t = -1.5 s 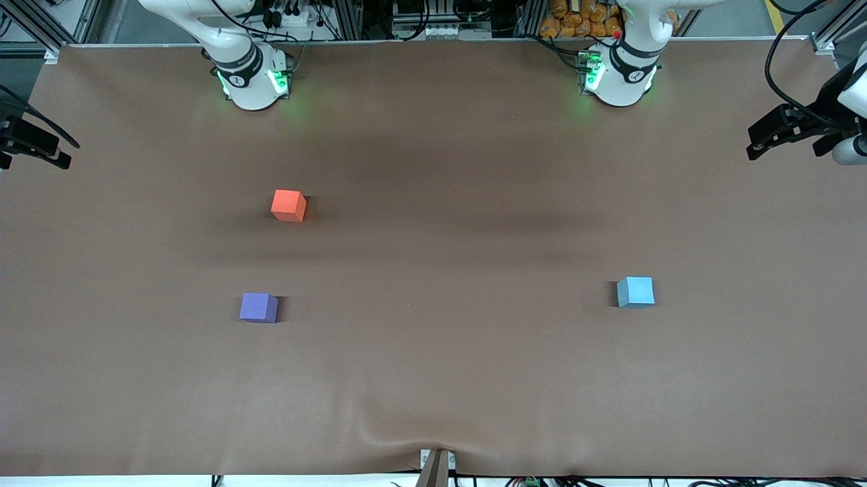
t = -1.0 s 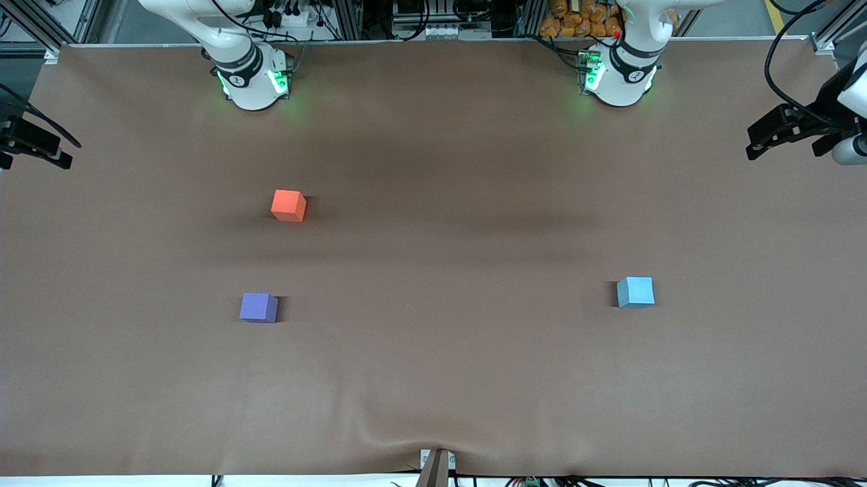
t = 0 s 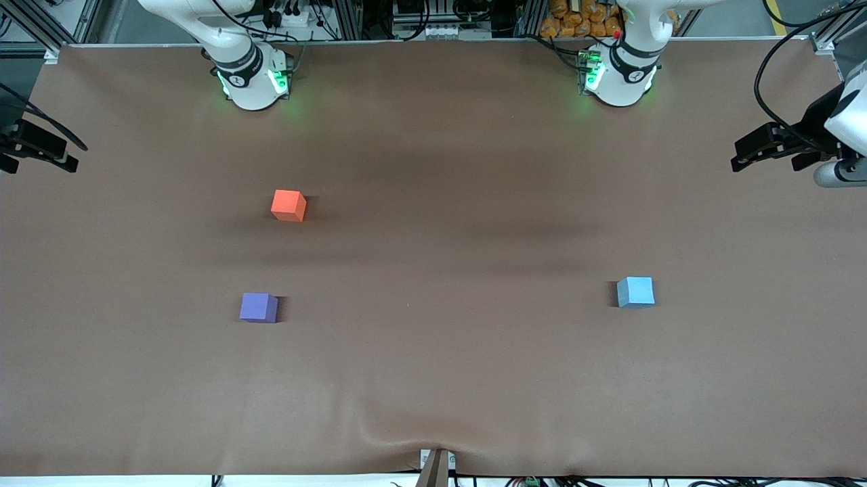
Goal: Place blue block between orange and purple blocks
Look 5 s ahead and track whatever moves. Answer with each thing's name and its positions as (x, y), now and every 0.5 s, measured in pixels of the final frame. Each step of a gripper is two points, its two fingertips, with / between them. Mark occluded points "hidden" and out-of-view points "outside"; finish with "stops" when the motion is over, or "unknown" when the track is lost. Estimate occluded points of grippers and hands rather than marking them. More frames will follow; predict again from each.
light blue block: (635, 292) (635, 292) (635, 292) (635, 292) (635, 292) (635, 292) (635, 292) (635, 292) (635, 292) (630, 293) (584, 296)
robot's left gripper: (736, 167)/(791, 165) (735, 168)/(790, 166) (739, 169)/(794, 166) (743, 168)/(798, 166) (750, 198)/(801, 195) (683, 261)/(726, 259) (629, 278)/(666, 279) (626, 286)/(663, 288) (622, 287)/(657, 289) (626, 289)/(647, 290) (574, 291)/(594, 293)
robot's right gripper: (18, 168)/(74, 167) (31, 170)/(86, 167) (34, 171)/(90, 167) (35, 171)/(91, 168) (34, 173)/(90, 170) (33, 174)/(90, 171) (35, 176)/(91, 172) (37, 177)/(93, 174) (37, 179)/(93, 176) (47, 181)/(103, 177) (47, 183)/(102, 178)

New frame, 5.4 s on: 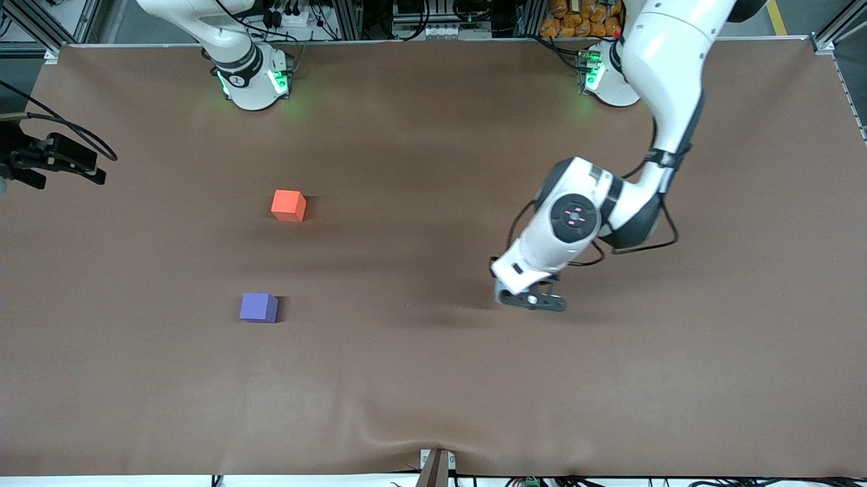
light blue block: (512, 287) hidden hidden hidden hidden (402, 238) stops
robot's left gripper: (501, 279)/(521, 281) (431, 254)/(451, 256) (395, 230)/(413, 232) (389, 232)/(415, 233) (425, 264)/(465, 256) (550, 289)/(594, 271) (651, 277)/(700, 260) (718, 234)/(770, 224) (730, 209)/(783, 200) stops
robot's right gripper: (46, 183)/(101, 179) (39, 186)/(94, 183) (39, 190)/(94, 187) (55, 195)/(109, 192) (170, 246)/(218, 234) (223, 253)/(267, 240) (316, 244)/(354, 235) (366, 231)/(403, 226) (386, 235)/(420, 228) (384, 238)/(418, 232) (384, 238)/(419, 235)

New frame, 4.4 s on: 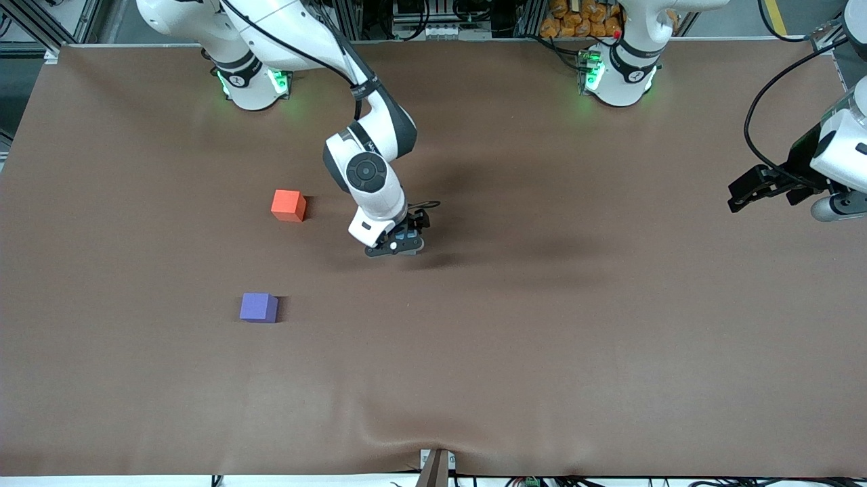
light blue block: (402, 238) (402, 238) (402, 238) (402, 238) hidden hidden (260, 254) (267, 253) (273, 252) stops
robot's left gripper: (734, 208)/(788, 200) (734, 208)/(787, 201) (733, 208)/(786, 201) (728, 209)/(782, 202) (725, 209)/(779, 202) (718, 210)/(771, 204) (717, 213)/(769, 207) stops
robot's right gripper: (384, 238)/(418, 231) (385, 237)/(420, 234) (384, 238)/(419, 236) (385, 239)/(417, 238) (383, 253)/(403, 252) (308, 275)/(328, 273) (246, 253)/(265, 253) (259, 247)/(276, 247) (261, 252)/(279, 253) (247, 257)/(281, 259) (185, 263)/(223, 266)

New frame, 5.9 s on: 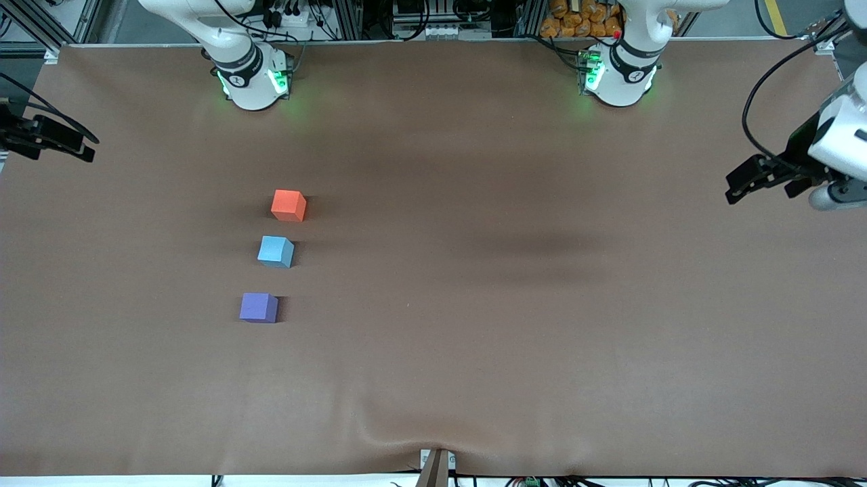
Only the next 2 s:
robot's left gripper: (731, 200)/(785, 194) (740, 164)/(795, 158) (745, 140)/(802, 134) stops
robot's right gripper: (41, 154)/(91, 157) (31, 146)/(86, 148) (29, 144)/(84, 146) (25, 138)/(80, 141) (9, 129)/(65, 135)

